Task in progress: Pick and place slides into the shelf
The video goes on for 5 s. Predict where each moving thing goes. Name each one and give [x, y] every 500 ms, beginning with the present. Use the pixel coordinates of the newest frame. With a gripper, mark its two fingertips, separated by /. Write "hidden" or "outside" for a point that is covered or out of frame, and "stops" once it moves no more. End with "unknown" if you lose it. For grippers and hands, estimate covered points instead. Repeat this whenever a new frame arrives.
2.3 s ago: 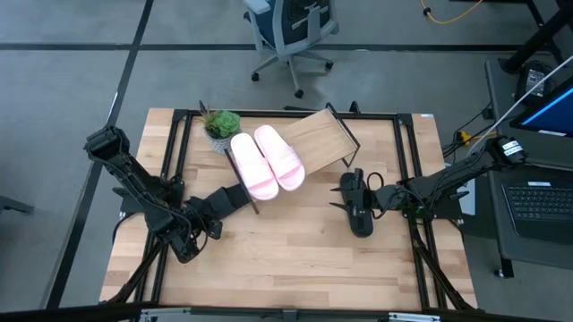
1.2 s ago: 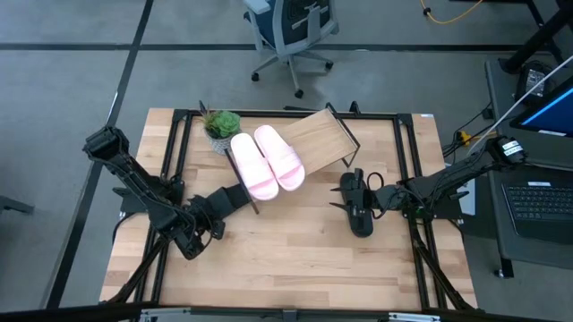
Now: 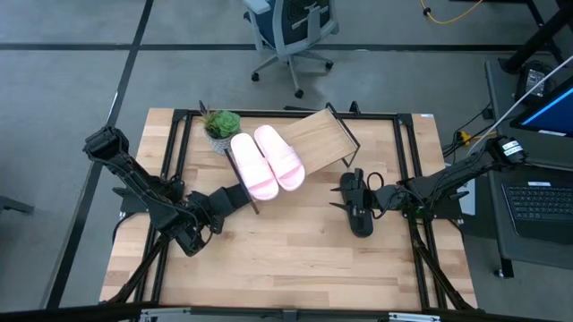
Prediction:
black slide sandal: [227, 200] [227, 197] [228, 196] [229, 194] [229, 192] [230, 187] [229, 186] [224, 189] [215, 202] [222, 218] [243, 220]
robot's left gripper: [213, 211]/[219, 214] [214, 205]/[220, 208] [216, 204]/[223, 207] [218, 203]/[224, 206] [221, 203]/[227, 206] [225, 196]/[229, 198] [228, 200]/[228, 200] [225, 203]/[225, 203] [214, 215]/[214, 215] [216, 233]/[216, 233] [232, 233]/[232, 233]

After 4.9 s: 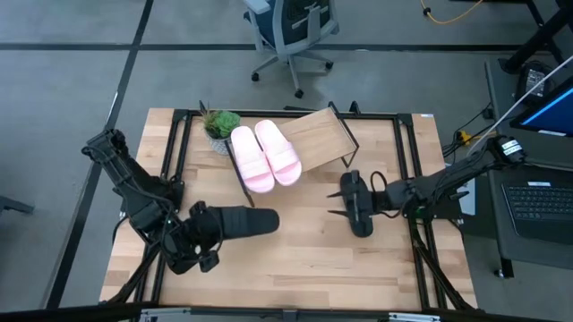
black slide sandal: [240, 223] [257, 211] [277, 204] [292, 199] [292, 200] [292, 198] [293, 197] [302, 194] [314, 175] [319, 155] [316, 142]
robot's left gripper: [228, 237]/[228, 237] [247, 225]/[247, 225] [269, 217]/[269, 217] [276, 210]/[276, 210] [275, 212]/[275, 212] [276, 211]/[276, 211] [277, 201]/[277, 206] [275, 196]/[275, 203] [270, 194]/[270, 194] [267, 182]/[267, 182] [265, 185]/[265, 185]
robot's right gripper: [328, 211]/[326, 198] [326, 209]/[325, 195] [321, 211]/[320, 199] [301, 201]/[300, 192] [291, 204]/[288, 198] [289, 202]/[289, 201] [292, 194]/[292, 194] [300, 190]/[300, 189] [314, 172]/[315, 171] [326, 144]/[326, 143] [322, 130]/[322, 129]

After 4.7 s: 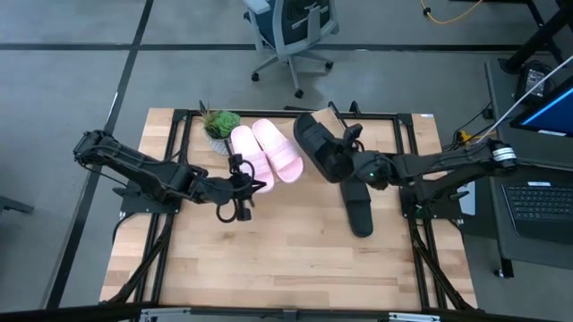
black slide sandal: [320, 148] [313, 139] [307, 130] [306, 128] [306, 128] [306, 132] [305, 134] [304, 135] [303, 136] stops
robot's right gripper: [324, 138]/[324, 137] [319, 127]/[320, 126] [309, 119]/[309, 118] [310, 115]/[310, 114] [308, 118]/[308, 117] [308, 122]/[308, 121] [306, 125]/[306, 125] [305, 123]/[305, 123] [302, 124]/[302, 123] stops

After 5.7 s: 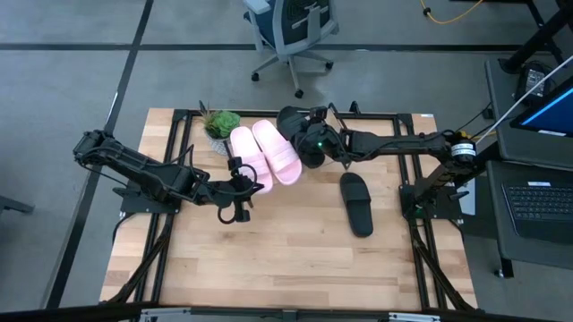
robot's right gripper: [301, 130]/[301, 123] [299, 131]/[300, 121] [300, 133]/[302, 123] [315, 129]/[315, 126] [320, 135]/[320, 135] [325, 140]/[325, 140] [319, 147]/[319, 147] [318, 150]/[318, 150] [324, 145]/[324, 145] [342, 158]/[342, 158] [346, 191]/[346, 191]

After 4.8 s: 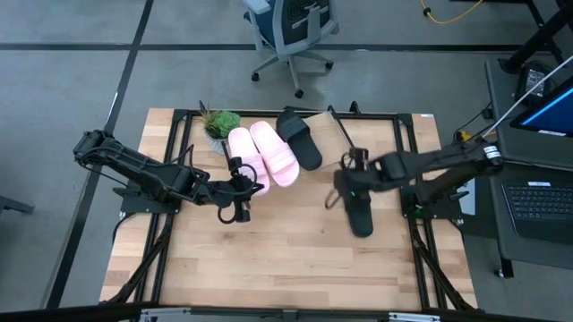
robot's left gripper: [264, 186]/[264, 186] [264, 189]/[264, 189] [267, 192]/[267, 192] [271, 226]/[271, 226] [271, 222]/[271, 223] stops
robot's right gripper: [343, 179]/[343, 179] [350, 200]/[350, 200] [364, 206]/[364, 206] [367, 213]/[367, 213] [369, 209]/[369, 207] [362, 208]/[363, 202] [360, 207]/[361, 199] [360, 201]/[362, 194] stops

